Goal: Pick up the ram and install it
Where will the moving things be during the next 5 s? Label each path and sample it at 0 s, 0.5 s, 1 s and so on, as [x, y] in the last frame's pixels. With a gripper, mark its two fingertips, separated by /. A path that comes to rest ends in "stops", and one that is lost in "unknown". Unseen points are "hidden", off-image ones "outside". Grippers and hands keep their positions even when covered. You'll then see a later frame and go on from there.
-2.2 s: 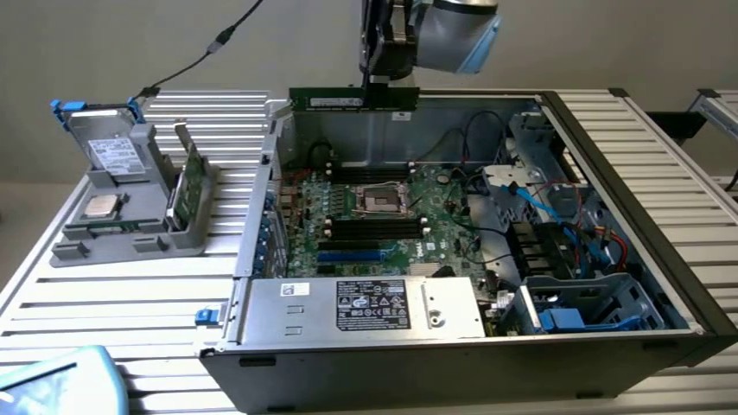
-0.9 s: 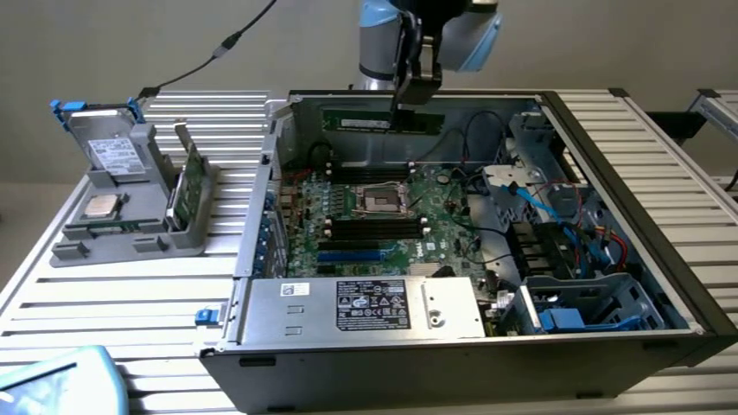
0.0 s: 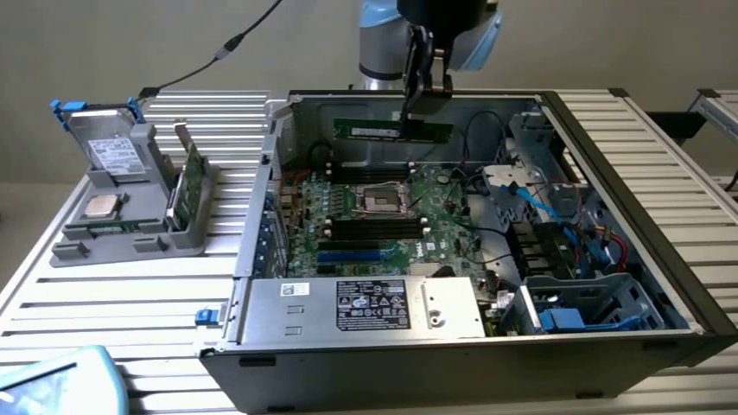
green RAM stick: [392, 131] [392, 139] [391, 144] [389, 149] [390, 150] [391, 152] [389, 156] [386, 161] [384, 170] [382, 176] [381, 180]
gripper: [409, 129]/[410, 131] [408, 135]/[409, 138] [407, 142]/[407, 144] [405, 147]/[405, 150] [407, 148]/[408, 150] [408, 149]/[408, 151] [405, 153]/[405, 155] [403, 157]/[403, 159] [400, 165]/[400, 167] [397, 171]/[398, 173] [395, 176]/[396, 178]

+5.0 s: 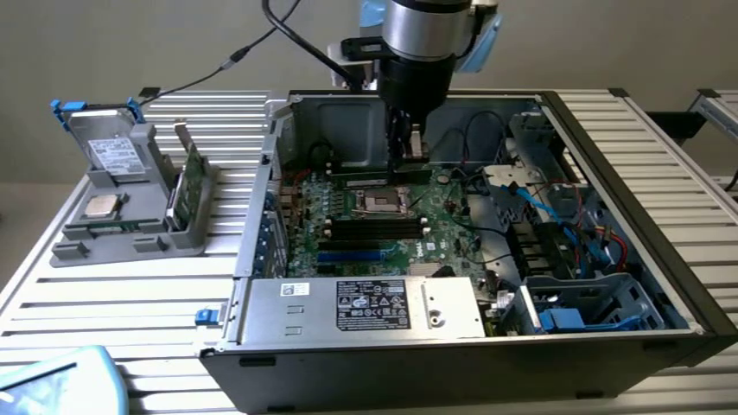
green RAM stick: [381, 180] [379, 185] [379, 189] [379, 192] [379, 195] [378, 198] [378, 200] [377, 204] [376, 207] stops
gripper: [395, 176]/[396, 178] [394, 181]/[394, 183] [394, 185]/[394, 187] [394, 188]/[394, 190] [394, 191]/[394, 193] [393, 195]/[393, 197] [391, 198]/[391, 200] [390, 201]/[390, 203] [389, 204]/[390, 206] stops

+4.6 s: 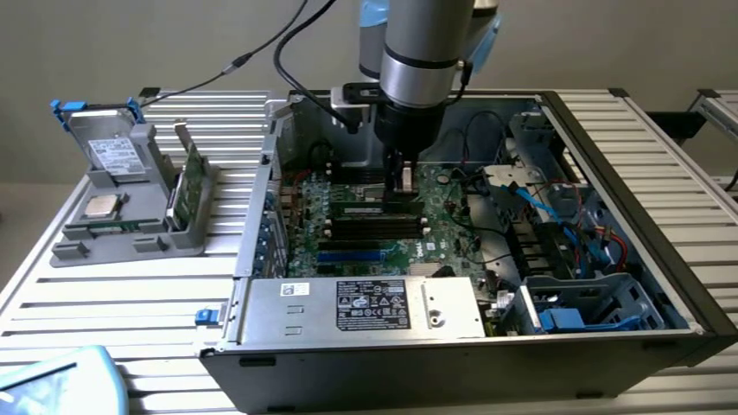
gripper: [390, 206]/[390, 208] [392, 209]/[392, 211] [391, 210]/[392, 212] [391, 213]/[391, 215] [391, 216]/[391, 218] stops

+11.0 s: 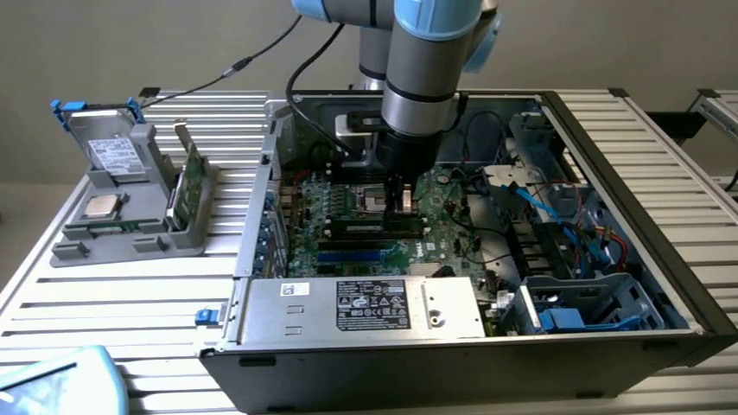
gripper: [390, 224]/[390, 226] [390, 224]/[390, 226] [390, 224]/[390, 226] [389, 220]/[391, 230] [387, 215]/[390, 233] [381, 214]/[384, 232] stops

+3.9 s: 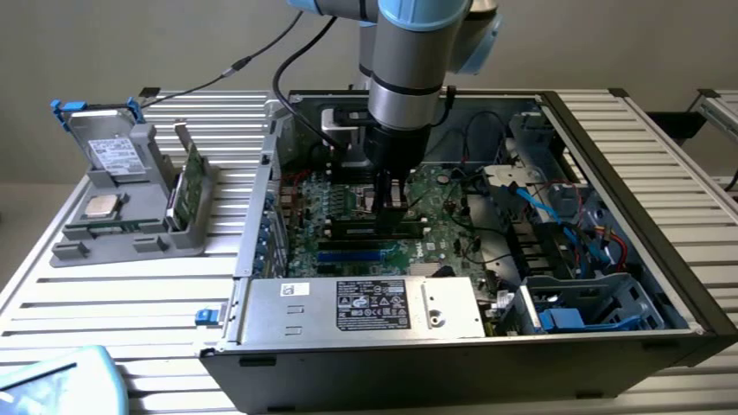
gripper: [379, 212]/[382, 230] [379, 212]/[382, 230] [379, 215]/[381, 228] [380, 221]/[380, 222] [380, 221]/[380, 222] [380, 221]/[380, 222] [380, 219]/[380, 224] [380, 217]/[381, 222] [380, 219]/[380, 219] [383, 219]/[383, 219] [393, 219]/[393, 219]

